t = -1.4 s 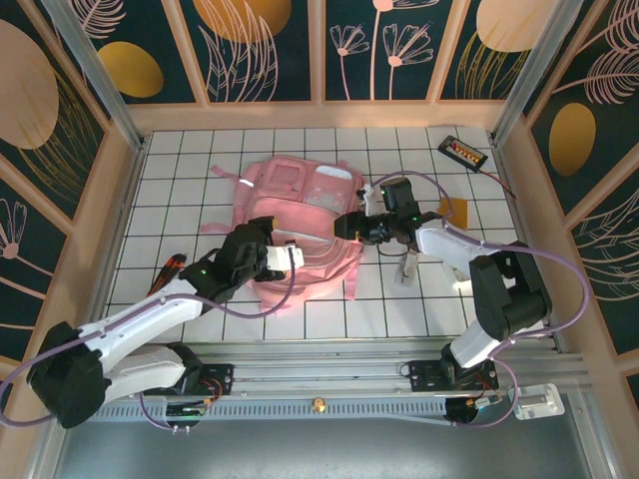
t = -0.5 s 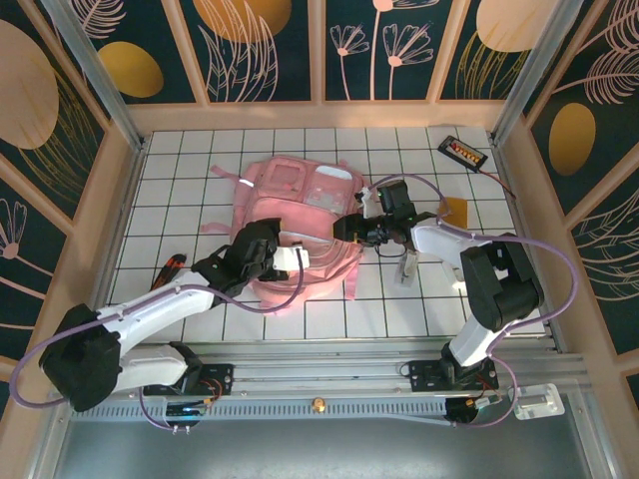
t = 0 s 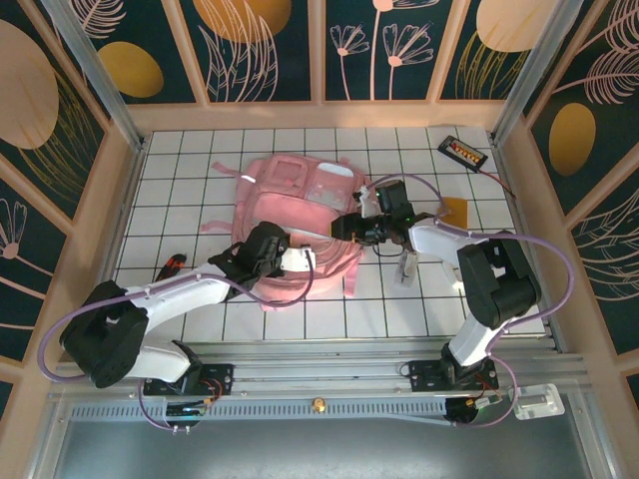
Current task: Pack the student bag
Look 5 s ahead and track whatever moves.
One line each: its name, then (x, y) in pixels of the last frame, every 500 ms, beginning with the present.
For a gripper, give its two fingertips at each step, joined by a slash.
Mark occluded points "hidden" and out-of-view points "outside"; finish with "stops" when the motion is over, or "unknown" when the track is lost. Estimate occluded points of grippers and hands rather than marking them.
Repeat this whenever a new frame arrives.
robot's left gripper: (288, 240)/(289, 251) (280, 238)/(280, 238) (278, 240)/(278, 240) (279, 240)/(279, 240) (278, 240)/(278, 240) (278, 240)/(278, 240) (278, 240)/(278, 240) (278, 240)/(278, 240) (278, 240)/(278, 240) (279, 239)/(279, 239) (288, 241)/(288, 241)
robot's right gripper: (329, 233)/(340, 236) (335, 226)/(356, 215) (324, 239)/(333, 225) (325, 244)/(330, 232) (327, 247)/(332, 238) (327, 247)/(334, 239) (334, 245)/(336, 243) (328, 250)/(333, 244) (326, 246)/(327, 245) (324, 247)/(324, 247) (313, 253)/(313, 253)

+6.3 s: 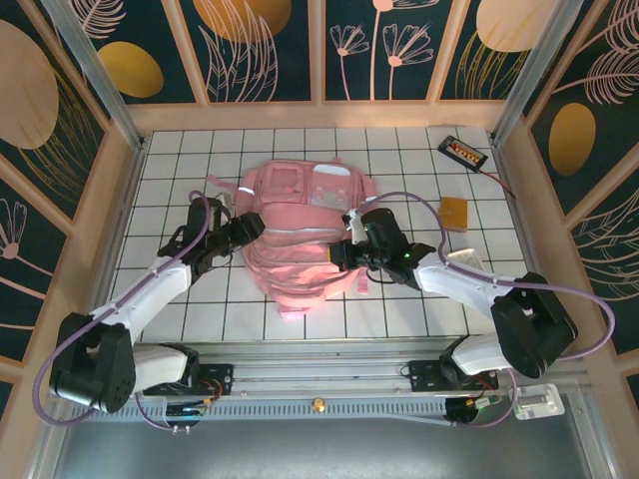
robot's left gripper: (247, 231)/(260, 223) (260, 231)/(269, 225) (267, 225)/(268, 225) (268, 225)/(268, 225) (261, 226)/(266, 221) (253, 232)/(267, 229) (257, 252)/(270, 253) (267, 243)/(280, 248) (265, 242)/(277, 247) (267, 241)/(275, 244) (276, 244)/(277, 244)
robot's right gripper: (330, 253)/(330, 253) (330, 254)/(330, 254) (324, 251)/(324, 251) (285, 256)/(285, 256) (274, 259)/(275, 259) (270, 245)/(280, 249) (274, 240)/(283, 245) (275, 238)/(283, 243) stops

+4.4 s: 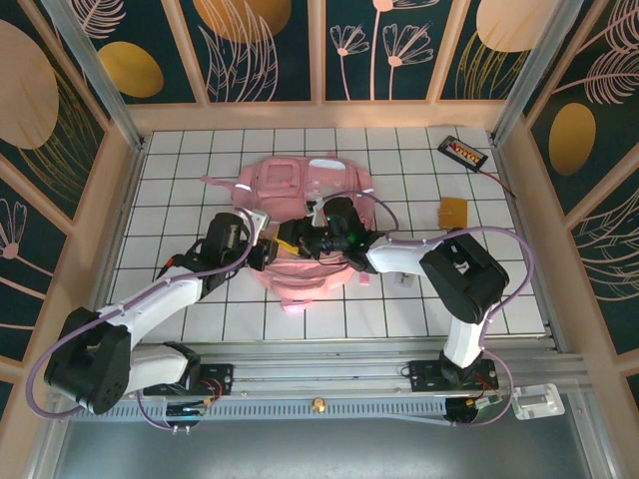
pink backpack: (302, 225) (302, 223) (302, 221) (303, 220) (297, 217) (293, 216) (292, 216) (292, 216) (294, 217) (296, 219) (299, 220)
robot's left gripper: (266, 241)/(275, 244) (276, 244)/(277, 244) (279, 243)/(279, 243) (267, 240)/(267, 240) (252, 237)/(252, 237) (248, 238)/(249, 238) (248, 239)/(248, 239) (247, 239)/(248, 239) (243, 241)/(243, 241) (243, 235)/(243, 235) (229, 230)/(229, 230)
robot's right gripper: (275, 236)/(281, 242) (276, 235)/(281, 242) (295, 231)/(304, 238) (314, 224)/(323, 231) (318, 224)/(326, 232) (320, 221)/(327, 233) (321, 216)/(325, 229) (319, 209)/(322, 221) (301, 218)/(301, 218) (319, 210)/(320, 212) (334, 215)/(335, 216)

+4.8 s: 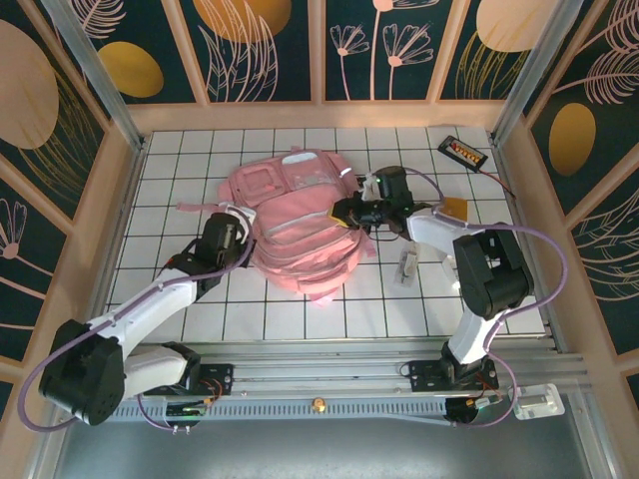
robot's left gripper: (242, 235)/(242, 235) (223, 216)/(248, 224) (269, 194)/(300, 217) (277, 201)/(298, 220) (285, 208)/(287, 209) (286, 203)/(288, 204) (286, 206)/(288, 207) (285, 210)/(286, 210) stops
robot's right gripper: (329, 215)/(330, 216) (330, 212)/(331, 213) (314, 201)/(315, 202) (309, 197)/(310, 199) (310, 188)/(318, 203) (385, 194)/(414, 209) (410, 248)/(445, 261) (409, 236)/(443, 247) (437, 220)/(470, 228) (437, 217)/(469, 225) (439, 217)/(462, 224)

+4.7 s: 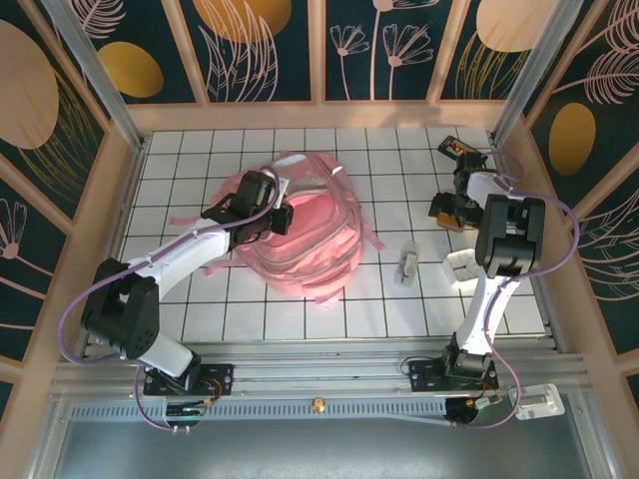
mustard yellow wallet: (452, 215) (444, 210) (422, 204) (354, 205) (316, 232) (303, 252) (298, 253) (299, 247) (299, 221) (294, 222) (288, 223)
robot's right gripper: (437, 217)/(467, 225) (437, 215)/(459, 223) (415, 196)/(435, 206) (339, 215)/(360, 219) (304, 235)/(326, 242) (295, 239)/(315, 244) (301, 249)/(304, 249) (309, 243)/(309, 243) (309, 216)/(310, 217) (298, 210)/(308, 222) (300, 227)/(300, 227)

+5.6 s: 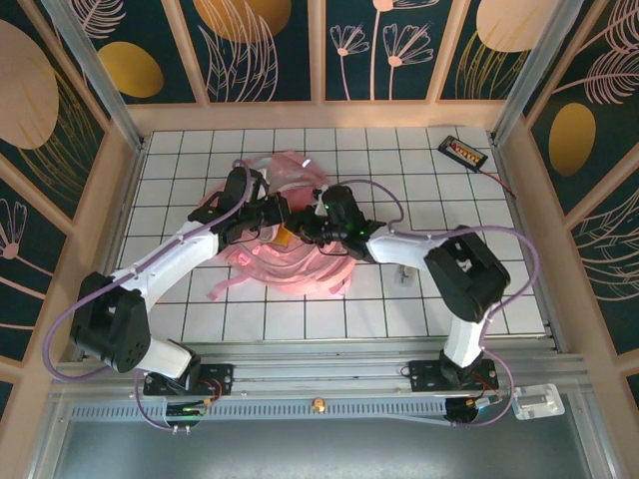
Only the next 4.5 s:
grey and white stapler: (406, 263) (406, 263) (406, 263) (406, 263) (406, 263) (404, 259) (383, 241) (341, 222) (307, 218) (292, 218)
robot's right gripper: (283, 225)/(286, 227) (327, 202)/(354, 211) (396, 262)/(430, 273) (402, 264)/(427, 272) (399, 260)/(419, 266) (399, 260)/(415, 264) (386, 232)/(400, 238) (316, 207)/(326, 214) (295, 205)/(302, 214) (287, 204)/(301, 217)

